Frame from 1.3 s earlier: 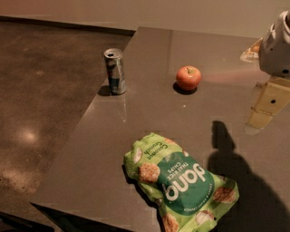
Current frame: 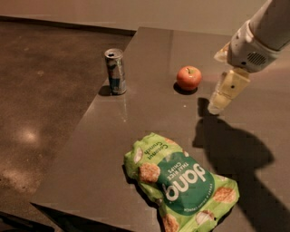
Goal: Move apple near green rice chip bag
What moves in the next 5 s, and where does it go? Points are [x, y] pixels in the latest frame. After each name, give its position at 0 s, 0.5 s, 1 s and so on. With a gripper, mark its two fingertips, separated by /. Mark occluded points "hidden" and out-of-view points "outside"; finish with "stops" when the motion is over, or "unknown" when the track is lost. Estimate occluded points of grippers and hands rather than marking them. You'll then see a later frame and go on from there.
red apple: [188, 78] [188, 78] [188, 78] [188, 78] [188, 78] [188, 80] [192, 87] [196, 96] [197, 111] [196, 124] [195, 130]
robot gripper: [213, 112]/[215, 58] [197, 106]/[202, 59] [188, 102]/[194, 58] [184, 99]/[191, 58] [185, 95]/[190, 66] [187, 93]/[190, 70] [192, 100]/[192, 77] [198, 111]/[194, 84] [201, 126]/[192, 96] [203, 140]/[188, 107] [203, 147]/[185, 113]

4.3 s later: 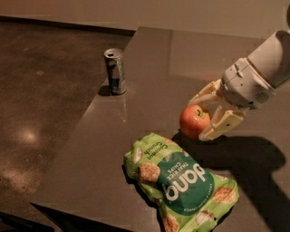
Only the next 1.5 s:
red apple: [196, 122] [195, 128] [194, 134] [193, 137]
robot gripper: [203, 138]/[188, 105] [203, 145]/[186, 111] [204, 151]/[184, 116] [204, 155]/[182, 120]

